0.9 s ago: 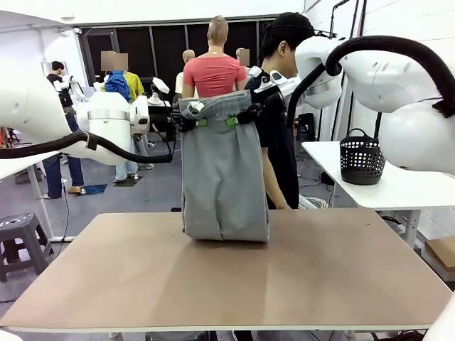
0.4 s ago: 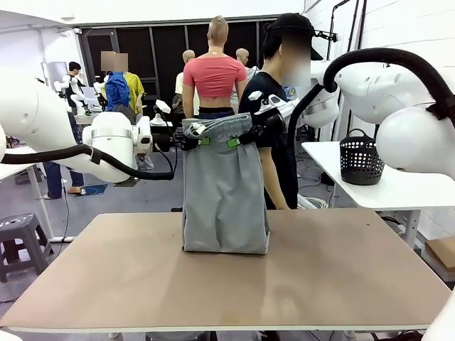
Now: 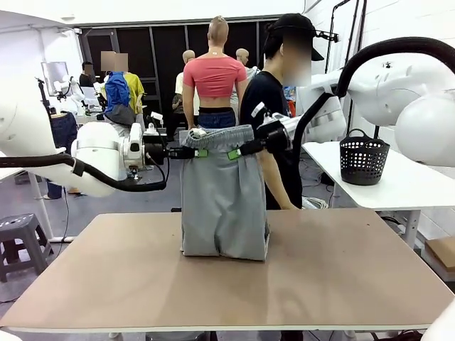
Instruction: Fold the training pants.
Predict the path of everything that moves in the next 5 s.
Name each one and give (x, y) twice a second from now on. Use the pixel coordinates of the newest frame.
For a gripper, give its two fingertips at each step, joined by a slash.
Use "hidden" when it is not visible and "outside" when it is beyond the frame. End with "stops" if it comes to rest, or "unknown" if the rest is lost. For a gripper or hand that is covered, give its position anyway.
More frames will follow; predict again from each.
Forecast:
grey training pants: (223, 195) (223, 210) (223, 210) (223, 225) (224, 237) (225, 239) (226, 242) (226, 245) (226, 247) (227, 246) (227, 242)
robot's left gripper: (208, 153)/(208, 153) (207, 175)/(206, 175) (207, 176)/(207, 176) (208, 197)/(208, 198) (208, 212)/(208, 213) (211, 217)/(211, 217) (211, 217)/(211, 218) (213, 225)/(212, 225) (214, 230)/(214, 231) (217, 229)/(216, 230) (217, 226)/(217, 227)
robot's right gripper: (227, 158)/(227, 158) (225, 180)/(226, 179) (226, 180)/(226, 179) (228, 201)/(228, 200) (229, 213)/(229, 212) (230, 216)/(229, 215) (229, 218)/(229, 216) (232, 226)/(231, 224) (233, 231)/(232, 229) (235, 231)/(234, 229) (235, 228)/(234, 226)

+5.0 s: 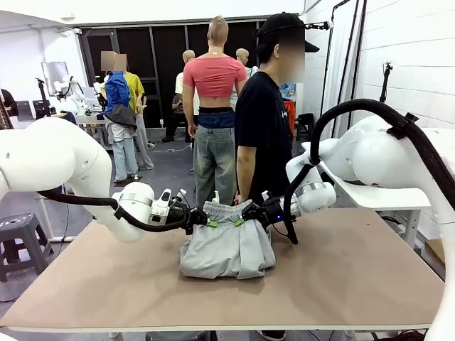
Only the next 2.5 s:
robot's left gripper: (217, 226)/(217, 227) (219, 227)/(219, 227) (216, 226)/(214, 231) (210, 216)/(203, 228) (194, 201)/(184, 216) (192, 201)/(183, 215)
robot's right gripper: (235, 228)/(234, 226) (237, 228)/(236, 226) (243, 230)/(240, 222) (265, 227)/(255, 211) (281, 217)/(266, 201) (281, 218)/(267, 201)

